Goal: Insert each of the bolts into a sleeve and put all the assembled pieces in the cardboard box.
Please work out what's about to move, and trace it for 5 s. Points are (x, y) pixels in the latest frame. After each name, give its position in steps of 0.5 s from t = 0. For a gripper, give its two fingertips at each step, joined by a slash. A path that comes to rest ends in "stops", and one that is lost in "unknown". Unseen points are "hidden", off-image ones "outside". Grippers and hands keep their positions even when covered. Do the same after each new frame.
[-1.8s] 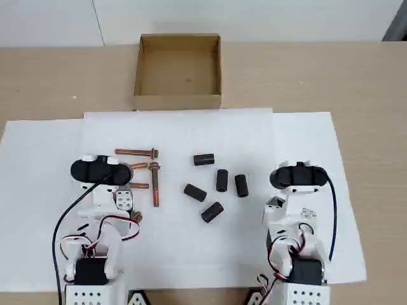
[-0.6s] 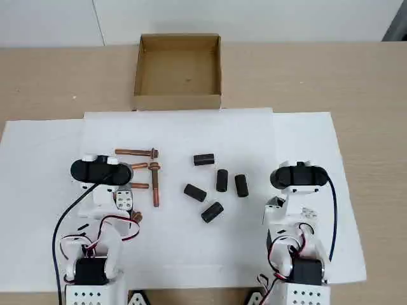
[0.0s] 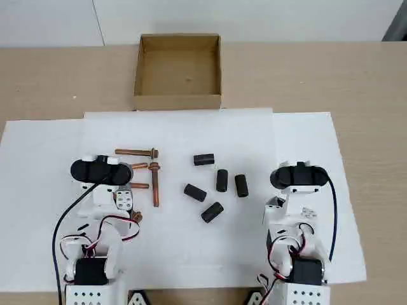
left gripper: (120, 166)/(127, 165) (120, 166)/(127, 165) (120, 166)/(127, 165) (120, 166)/(127, 165) (120, 166)/(127, 165) (115, 167)/(122, 166) (109, 168)/(116, 167) (105, 168)/(112, 168) (108, 167)/(115, 167) (111, 166)/(118, 166) (113, 172)/(120, 172)
right gripper: (280, 173)/(286, 173) (280, 173)/(286, 173) (280, 173)/(286, 173) (280, 173)/(286, 173) (280, 173)/(286, 172) (285, 177)/(292, 177) (292, 183)/(299, 182) (294, 186)/(302, 185) (275, 179)/(283, 178) (257, 172)/(265, 171) (244, 174)/(255, 173)

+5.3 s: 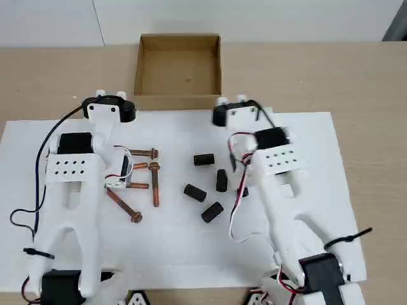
black sleeve: (242, 186) (242, 186) (242, 186) (245, 185) (258, 182) (272, 180) (280, 178) (280, 180) (279, 186) hidden hidden
copper bolt: (155, 184) (155, 184) (155, 184) (155, 184) (155, 184) (155, 184) (155, 184) (155, 184) (156, 183) (154, 178) (151, 173)
left gripper: (115, 175)/(122, 175) (115, 175)/(122, 175) (115, 175)/(122, 175) (116, 174)/(124, 174) (123, 172)/(135, 171) (129, 170)/(147, 169) (137, 171)/(156, 170) (147, 176)/(161, 175) (150, 173)/(160, 174) (149, 167)/(158, 169) (147, 162)/(157, 163)
right gripper: (237, 176)/(249, 173) (225, 183)/(246, 179) (231, 187)/(250, 182) (238, 185)/(252, 183) (251, 182)/(266, 181) (265, 179)/(279, 179) (273, 177)/(287, 177) (273, 179)/(287, 179) (273, 184)/(288, 184) (276, 179)/(291, 179) (280, 173)/(295, 173)

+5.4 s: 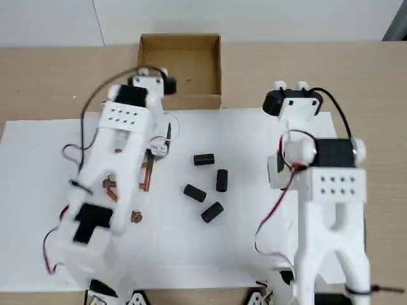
black sleeve: hidden (302, 172) hidden hidden (204, 190) (199, 193) (201, 192) (202, 191) hidden (193, 195) (192, 197)
copper bolt: (149, 168) (134, 130) (135, 139) (158, 163) (176, 169) (180, 171) (181, 171) (190, 178) (196, 191) (194, 194) (193, 198)
left gripper: (146, 157)/(156, 158) (128, 121)/(141, 122) (126, 131)/(141, 130) (145, 154)/(160, 152) (159, 159)/(176, 157) (163, 160)/(180, 157) (164, 161)/(181, 158) (175, 169)/(191, 168) (183, 180)/(200, 184) (179, 180)/(198, 186) (167, 172)/(193, 181)
right gripper: (283, 169)/(298, 169) (293, 171)/(310, 172) (276, 176)/(292, 173) (229, 187)/(242, 179) (197, 194)/(211, 183) (191, 195)/(205, 184) (191, 193)/(206, 182) (193, 194)/(206, 183) (191, 200)/(204, 188) stops

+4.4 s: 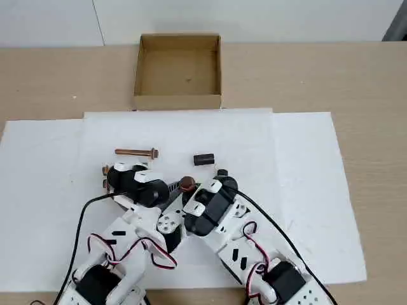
black sleeve: (193, 194) (192, 197) hidden hidden hidden hidden hidden hidden hidden hidden (212, 73)
copper bolt: (194, 193) (193, 198) hidden hidden hidden hidden hidden hidden hidden hidden (211, 78)
left gripper: (181, 182)/(197, 187) (172, 173)/(199, 182) (150, 170)/(169, 175) (128, 167)/(139, 169) (120, 166)/(127, 166) stops
right gripper: (188, 201)/(202, 189) (186, 204)/(200, 193) (197, 184)/(211, 175) (207, 165)/(221, 158) (205, 127)/(219, 121) (194, 78)/(208, 72) (192, 64)/(208, 58) (196, 74)/(215, 67) (200, 98)/(221, 92) (206, 131)/(225, 127) (211, 164)/(230, 161)

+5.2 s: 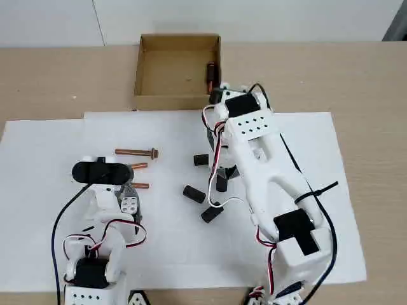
black sleeve: (222, 180) (222, 180) (221, 180) (221, 179) (220, 178) (220, 178) (219, 176) (224, 150) (253, 162) (268, 184) (280, 199)
left gripper: (122, 167)/(129, 167) (122, 167)/(129, 167) (122, 167)/(129, 167) (122, 167)/(129, 167) (122, 167)/(129, 167) (122, 167)/(129, 167) (122, 167)/(129, 167) (110, 163)/(118, 163) (99, 141)/(110, 141) (100, 131)/(112, 132) (107, 133)/(115, 141)
right gripper: (213, 177)/(231, 175) (213, 181)/(230, 181) (212, 181)/(229, 181) (212, 180)/(228, 179) (212, 179)/(227, 177) (212, 181)/(227, 178) (212, 179)/(226, 175) (218, 150)/(233, 149) (246, 160)/(261, 162) (261, 182)/(275, 184) (273, 200)/(288, 198)

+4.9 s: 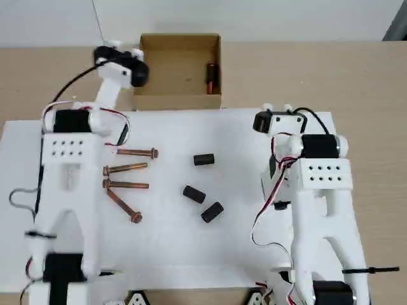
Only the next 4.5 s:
black sleeve: (280, 199) (282, 201) (280, 215) (279, 213) (279, 213) (279, 213) hidden hidden (282, 185) (266, 175)
copper bolt: (137, 152) (137, 152) (137, 152) (137, 152) (137, 152) (137, 152) hidden hidden (153, 105) (145, 126)
left gripper: (106, 133)/(114, 140) (113, 132)/(119, 144) (118, 138)/(121, 152) (128, 142)/(130, 154) (136, 146)/(138, 157) (140, 140)/(141, 149) (137, 118)/(140, 127) (144, 98)/(150, 107) (151, 97)/(162, 105) (139, 123)/(153, 123)
right gripper: (272, 199)/(287, 198) (275, 203)/(289, 198) (273, 218)/(287, 212) (272, 216)/(286, 210) (272, 216)/(286, 210) (274, 213)/(288, 208) (277, 207)/(292, 202) (280, 199)/(295, 195) (274, 188)/(290, 185) (258, 179)/(274, 177)

